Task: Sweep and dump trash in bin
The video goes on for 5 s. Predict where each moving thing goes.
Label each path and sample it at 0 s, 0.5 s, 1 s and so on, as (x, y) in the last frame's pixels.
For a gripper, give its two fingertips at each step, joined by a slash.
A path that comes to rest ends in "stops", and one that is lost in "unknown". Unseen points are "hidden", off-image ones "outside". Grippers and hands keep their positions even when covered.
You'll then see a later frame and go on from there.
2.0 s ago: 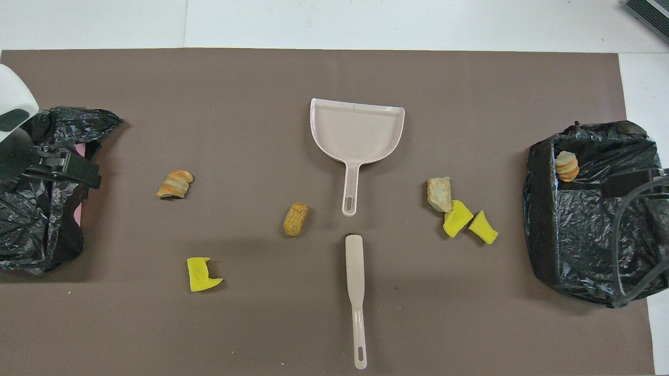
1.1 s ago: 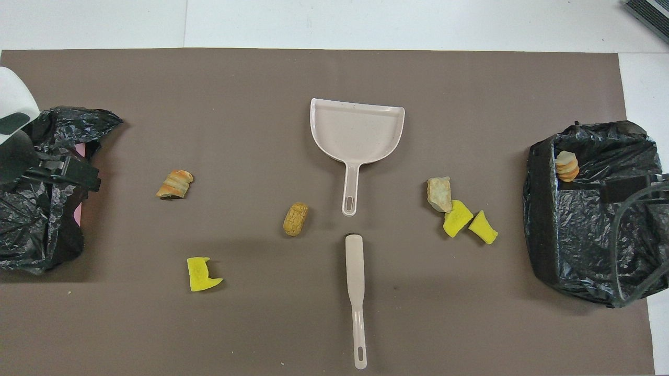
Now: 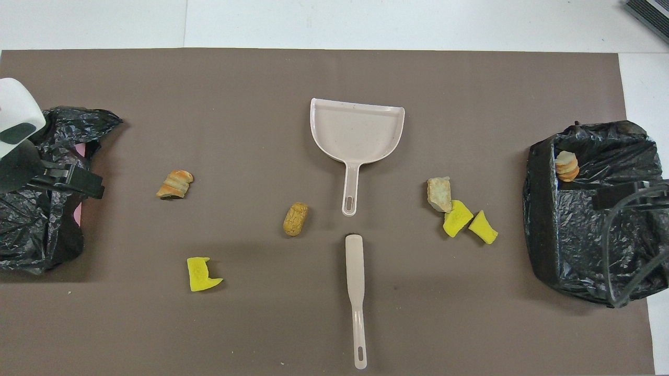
beige dustpan: (356, 148) (356, 148) (356, 148) (356, 148) (356, 148) (356, 148) (343, 145) (357, 140) (403, 141) (439, 187) (431, 208)
beige hand brush: (356, 299) (356, 299) (356, 299) (356, 299) (356, 299) (356, 299) (356, 299) (356, 299) (357, 299) (356, 298) (335, 284)
robot's left gripper: (98, 191)/(44, 185) (125, 200)/(73, 192) (174, 215)/(129, 203) (224, 253)/(187, 239) (281, 285)/(243, 274) (322, 309)/(284, 300) (358, 323)/(317, 314) (381, 325)/(340, 320) (379, 321)/(353, 320) (365, 320)/(354, 320) (345, 308)/(333, 309)
robot's right gripper: (657, 199)/(596, 201) (570, 181)/(519, 189) (447, 173)/(402, 177) (391, 173)/(351, 170) (372, 184)/(334, 184) (366, 182)/(335, 182) (357, 184)/(343, 185) (390, 171)/(378, 178) (463, 175)/(454, 187) (504, 188)/(502, 203) (496, 203)/(495, 218)

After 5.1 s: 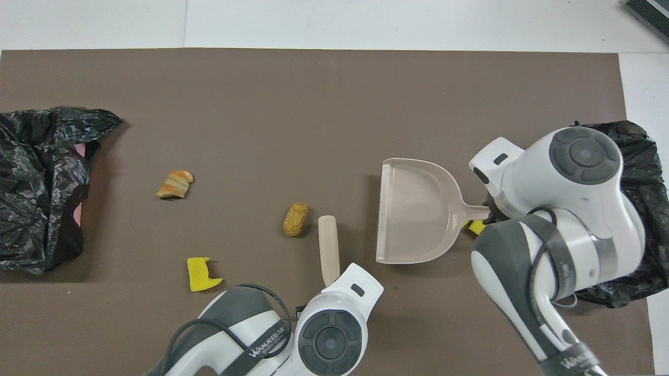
beige dustpan: (430, 211) (408, 219) (379, 222) (359, 224) (356, 225) (348, 223) (333, 222) (325, 222) stops
beige hand brush: (332, 282) (288, 247) (272, 238) (290, 246) (306, 254) (255, 239) (175, 215) (136, 204) (160, 209) (214, 222) (272, 249)
brown oval nugget: (296, 218) (296, 218) (296, 218) (311, 220) (359, 217) (352, 217) (339, 216) stops
striped croissant piece: (176, 185) (176, 185) (176, 185) (176, 185) (176, 185) (176, 185) (176, 185) (176, 185) (191, 186) (242, 196) (299, 218)
robot's left gripper: (341, 304)/(330, 305) (298, 265)/(286, 267) (273, 253)/(262, 254) (293, 264)/(282, 263) (328, 282)/(317, 281) (268, 259)/(257, 262) (181, 231)/(169, 234) (130, 223)/(117, 224) (157, 227)/(145, 226) (215, 240)/(204, 238) (277, 269)/(266, 266)
robot's right gripper: (488, 205)/(488, 220) (465, 212)/(465, 227) (429, 220)/(428, 234) (405, 222)/(404, 237) (405, 222)/(404, 236) (400, 225)/(398, 238) (380, 225)/(378, 239) stops

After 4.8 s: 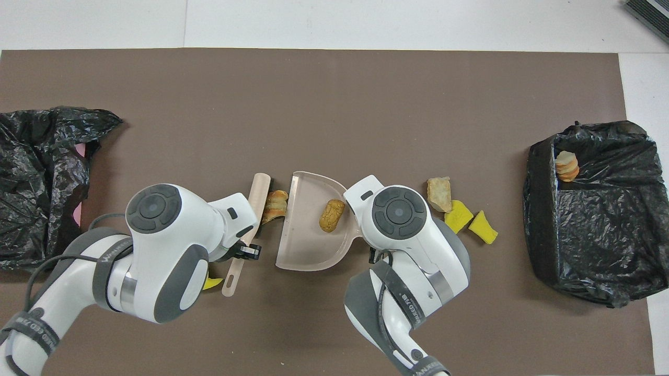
beige dustpan: (325, 222) (325, 223) (326, 224) (327, 227) (327, 227) (327, 227) (327, 227) (327, 227) (335, 221) (369, 203) (459, 176)
beige hand brush: (245, 233) (294, 264) (257, 284) (214, 315) (210, 321) (234, 288) (272, 288) (275, 288) (261, 289) (263, 289) (296, 298)
brown oval nugget: (331, 215) (341, 217) (340, 218) (340, 218) (340, 218) (340, 218) (340, 218) (340, 218) (349, 214) (384, 198) (474, 176)
striped croissant piece: (274, 206) (322, 230) (322, 234) (322, 235) (322, 235) (322, 235) (323, 234) (323, 234) (331, 229) (363, 213) (449, 189)
L-shaped yellow sponge scrap: (203, 275) (203, 275) hidden hidden (209, 268) (241, 233) (285, 222) (300, 218) (306, 214) (337, 196) (423, 168)
robot's left gripper: (248, 253)/(237, 250) (298, 283)/(287, 281) (268, 300)/(256, 303) (228, 332)/(216, 338) (221, 338)/(209, 344) (245, 304)/(234, 308) (283, 305)/(272, 304) (286, 307)/(275, 306) (264, 314)/(252, 311) (257, 309)/(245, 307) (307, 318)/(295, 318)
robot's right gripper: (379, 225)/(376, 239) (379, 225)/(376, 239) (379, 223)/(378, 237) (379, 220)/(379, 234) (379, 220)/(379, 234) (379, 220)/(379, 234) (379, 220)/(379, 234) (379, 220)/(379, 234) (380, 220)/(380, 234) (417, 206)/(415, 221) (525, 186)/(521, 202)

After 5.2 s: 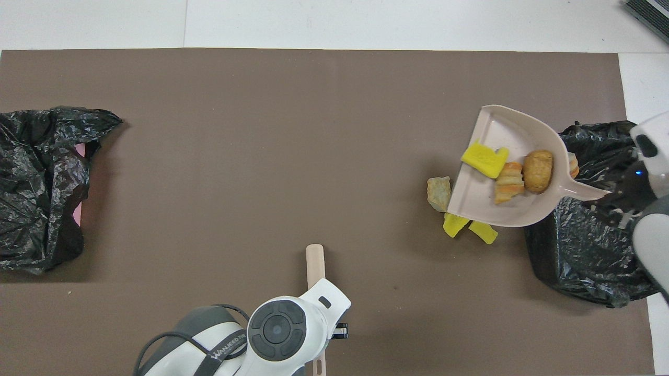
beige dustpan: (523, 167) (636, 199) (664, 227) (663, 226) (665, 215) (620, 201) (486, 152) (394, 160) (343, 163) (323, 164) (322, 164)
brown oval nugget: (537, 170) (654, 199) (665, 214) (597, 207) (589, 206) (589, 206) hidden (589, 206) stops
striped croissant piece: (509, 183) (628, 212) (643, 236) (599, 243) (594, 243) hidden (594, 243) stops
L-shaped yellow sponge scrap: (485, 160) (599, 190) (605, 222) (574, 227) (572, 234) stops
robot's left gripper: (325, 331)/(313, 331) (335, 329)/(307, 332) (296, 264)/(256, 268) (231, 208)/(191, 209) (153, 191)/(109, 187) (112, 196)/(59, 190) (92, 201)/(38, 195) (92, 201)/(39, 194) (92, 195)/(38, 189) (92, 195)/(38, 189) (115, 191)/(62, 183)
robot's right gripper: (591, 186)/(586, 202) outside outside outside outside outside (544, 207)/(527, 216) (407, 198)/(392, 199) (332, 201)/(318, 202) (336, 195)/(315, 196) (387, 192)/(341, 190)

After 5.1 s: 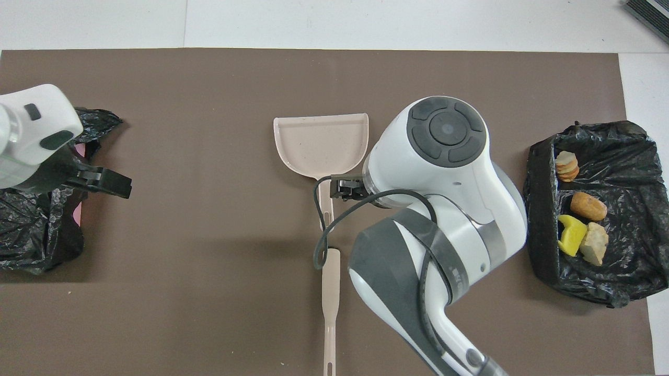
beige dustpan: (322, 164) (322, 164) (322, 164) (322, 164) (322, 164) (323, 162) (308, 149) (287, 140) (270, 138) (273, 141) (301, 180)
beige hand brush: (330, 312) (330, 312) (330, 312) (330, 312) (330, 312) (337, 310) (379, 298) (441, 279) (500, 259) (482, 251) (428, 248)
pale bread chunk: hidden (439, 193) (439, 193) (439, 193) (439, 193) (439, 193) (439, 193) (439, 193) (439, 193) (434, 192) (423, 185)
larger yellow sponge wedge: hidden (457, 218) (457, 218) (457, 218) (457, 218) (457, 218) (457, 218) (457, 218) (457, 218) (444, 220) (389, 205)
smaller yellow sponge wedge: hidden (483, 228) (483, 228) (483, 228) (483, 228) (483, 228) (483, 228) (483, 228) (483, 228) (465, 229) (406, 229)
robot's left gripper: (128, 190)/(75, 181) (223, 180)/(175, 173) (292, 177)/(249, 175) (331, 187)/(290, 186) (348, 202)/(313, 201) (334, 198)/(321, 198) (318, 185)/(305, 186) (270, 186)/(257, 182) (234, 182)/(223, 173) (223, 176)/(217, 164) (249, 198)/(246, 185)
robot's right gripper: (394, 198)/(347, 196) (369, 290)/(321, 295) (358, 337)/(315, 338) (350, 343)/(310, 342) (338, 342)/(321, 341) (336, 342)/(325, 342) (383, 332)/(372, 332) (465, 290)/(452, 288) (526, 279)/(513, 280) (495, 276)/(484, 278) (436, 279)/(425, 280)

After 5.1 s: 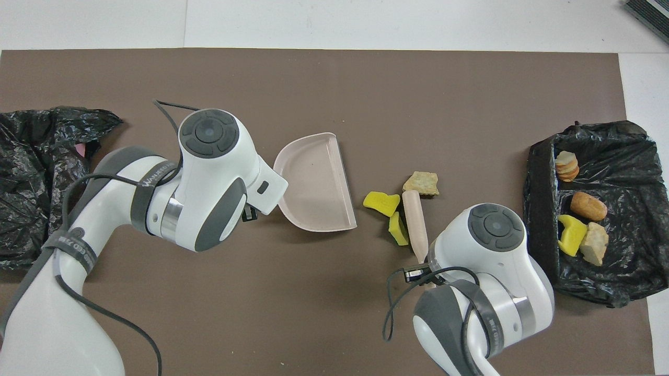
beige dustpan: (304, 185) (309, 196) (321, 221) (324, 223) (324, 219) (323, 218) (318, 217) (301, 201) (254, 171) (166, 157) (113, 161)
beige hand brush: (421, 248) (423, 245) (428, 240) (390, 235) (446, 206) (420, 216) (394, 238) (392, 265) (388, 294) (360, 309) (354, 311)
pale bread chunk: (421, 184) (421, 184) (412, 186) (375, 188) (376, 185) (365, 191) (345, 203) (319, 196) (273, 166) (192, 153) (143, 157)
larger yellow sponge wedge: (382, 203) (379, 202) (374, 202) (339, 200) (338, 198) (333, 196) (318, 203) (292, 193) (244, 163) (161, 148) (113, 149)
smaller yellow sponge wedge: (398, 229) (396, 228) (391, 227) (354, 223) (352, 221) (351, 219) (334, 232) (306, 229) (258, 201) (174, 191) (123, 194)
robot's left gripper: (253, 202)/(251, 190) (264, 227)/(263, 214) (273, 240)/(271, 227) (274, 240)/(271, 227) (273, 241)/(270, 228) (273, 243)/(270, 230) (271, 245)/(267, 232) (250, 227)/(246, 214) (195, 195)/(192, 181) (99, 178)/(97, 163) outside
robot's right gripper: (433, 278)/(422, 279) (461, 268)/(450, 270) (420, 274)/(410, 276) (394, 274)/(383, 276) (461, 236)/(450, 240) (429, 241)/(419, 245) (396, 280)/(387, 284) (425, 290)/(413, 291) (389, 334)/(377, 334) (366, 340)/(355, 340) (358, 341)/(347, 342)

